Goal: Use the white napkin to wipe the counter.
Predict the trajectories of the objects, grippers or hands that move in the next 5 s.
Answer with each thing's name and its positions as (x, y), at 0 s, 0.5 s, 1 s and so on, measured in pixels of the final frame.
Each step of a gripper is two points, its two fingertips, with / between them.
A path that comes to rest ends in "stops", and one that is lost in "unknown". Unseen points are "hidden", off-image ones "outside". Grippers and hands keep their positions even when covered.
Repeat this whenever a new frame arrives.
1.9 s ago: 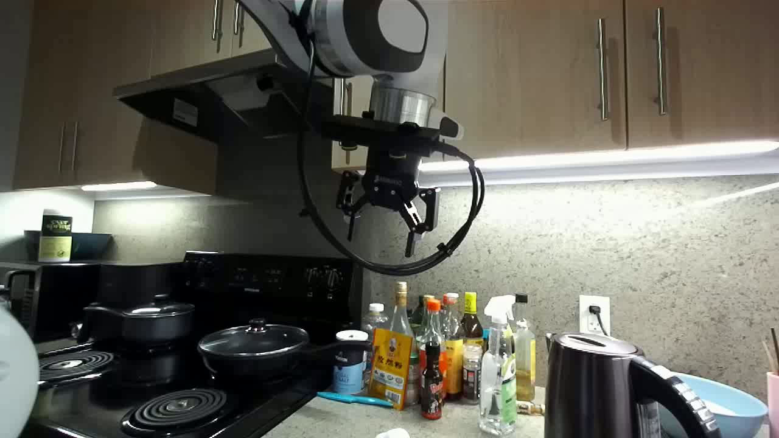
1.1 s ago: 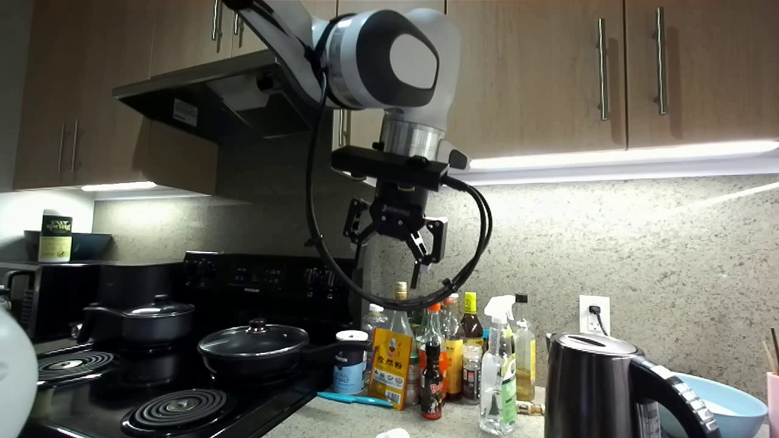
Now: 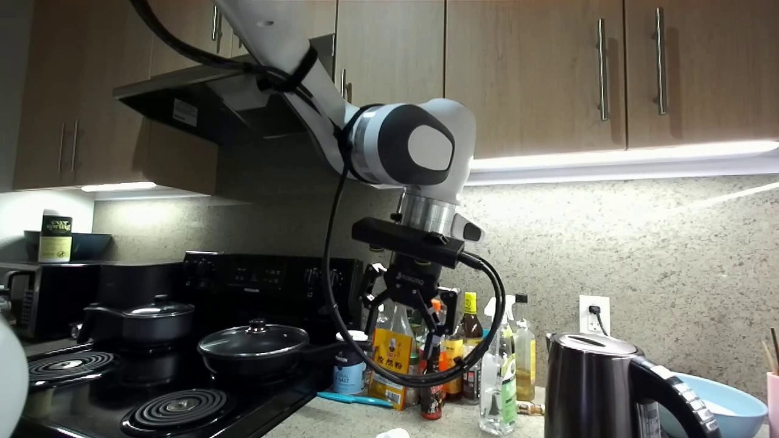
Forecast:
white napkin: (396, 436) (396, 436) (396, 436) (396, 436) (396, 436) (399, 436) (402, 436) (402, 435) (384, 425) (317, 395) (316, 414)
gripper: (424, 356)/(372, 334) (396, 406)/(346, 387) (398, 414)/(350, 395) (410, 431)/(365, 413) outside outside outside outside (388, 424)/(385, 423) (325, 397)/(323, 396) (327, 416)/(324, 415)

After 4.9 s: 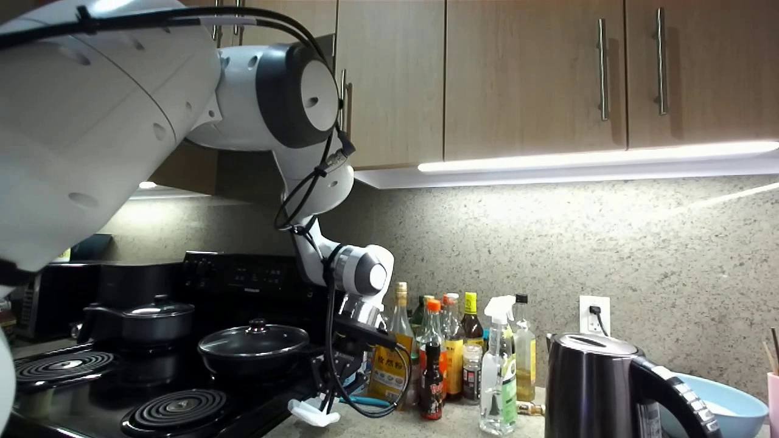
white napkin: (314, 412) (328, 420) (343, 405) (358, 388) (360, 387) (343, 413) (331, 432) (336, 436) (344, 437) hidden hidden
gripper: (325, 413)/(323, 412) (339, 422)/(336, 421) (369, 389)/(366, 388) (372, 388)/(368, 387) (372, 388)/(369, 387) (351, 412)/(348, 411) outside outside outside outside outside

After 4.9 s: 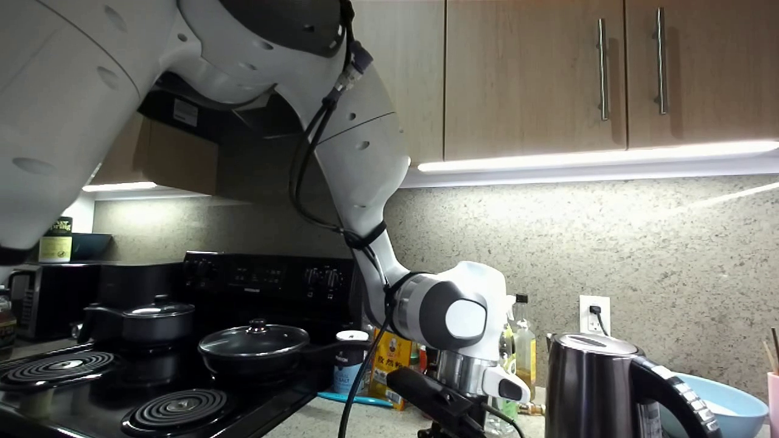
gripper: outside outside outside (286, 424)/(283, 423) outside outside outside outside outside outside outside

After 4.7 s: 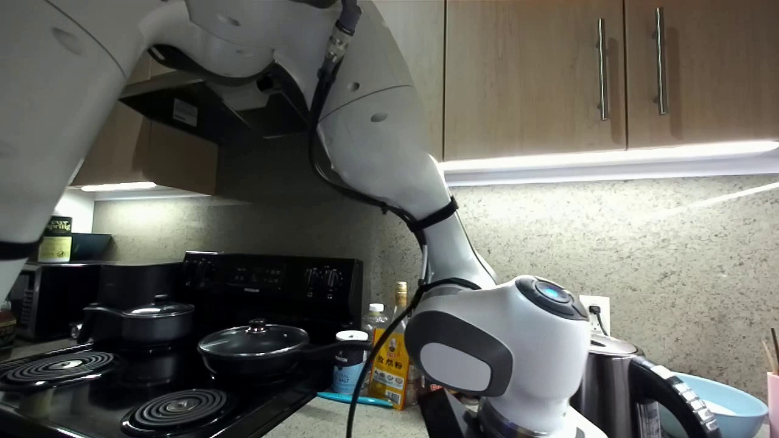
white napkin: hidden hidden hidden hidden hidden (365, 434) (342, 433) (319, 429) (307, 427) (305, 426) (320, 428)
gripper: outside outside outside outside outside outside outside/(345, 436) (323, 433)/(321, 432) (311, 431)/(309, 430) (315, 437)/(298, 429) (345, 437)/(312, 421)

